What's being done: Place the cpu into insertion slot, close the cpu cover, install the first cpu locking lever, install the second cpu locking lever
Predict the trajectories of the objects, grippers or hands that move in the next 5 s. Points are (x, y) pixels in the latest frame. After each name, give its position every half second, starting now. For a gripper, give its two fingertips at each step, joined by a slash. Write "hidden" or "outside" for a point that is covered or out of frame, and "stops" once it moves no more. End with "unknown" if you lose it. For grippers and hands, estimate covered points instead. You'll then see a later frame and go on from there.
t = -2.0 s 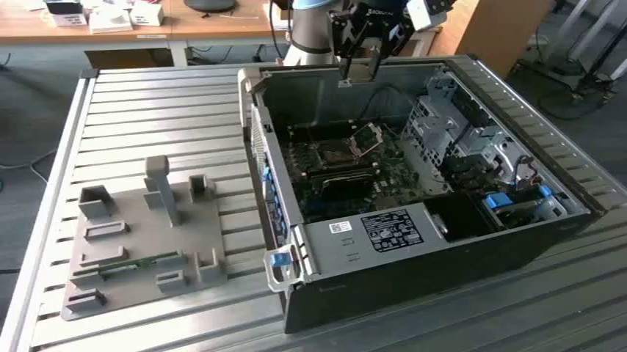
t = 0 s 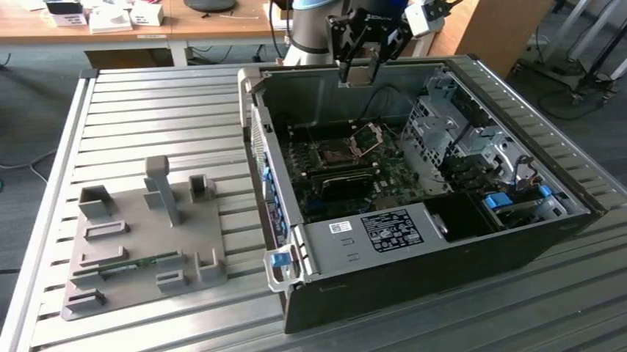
square silver CPU: (359, 75) (358, 76) (358, 78) (358, 79) (357, 81) (357, 84) (357, 86) (356, 87) (356, 89) stops
black robot gripper: (344, 80)/(371, 80) (344, 81)/(371, 81) (343, 82)/(371, 82) (343, 84)/(370, 84) (342, 86)/(370, 86) (342, 88)/(369, 88) (342, 89)/(369, 89) (342, 91)/(369, 91) (342, 93)/(369, 93) stops

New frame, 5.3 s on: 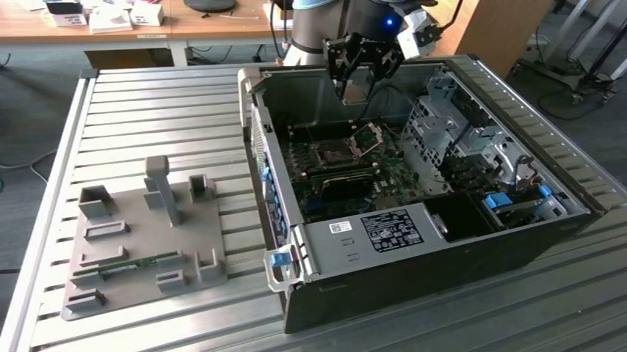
square silver CPU: (355, 94) (355, 95) (354, 98) (352, 101) (352, 103) (351, 105) (351, 108) stops
black robot gripper: (341, 98)/(367, 98) (341, 99)/(367, 99) (340, 102)/(366, 102) (339, 105)/(365, 105) (339, 107)/(365, 107) (339, 109)/(364, 109) (338, 111)/(363, 111) stops

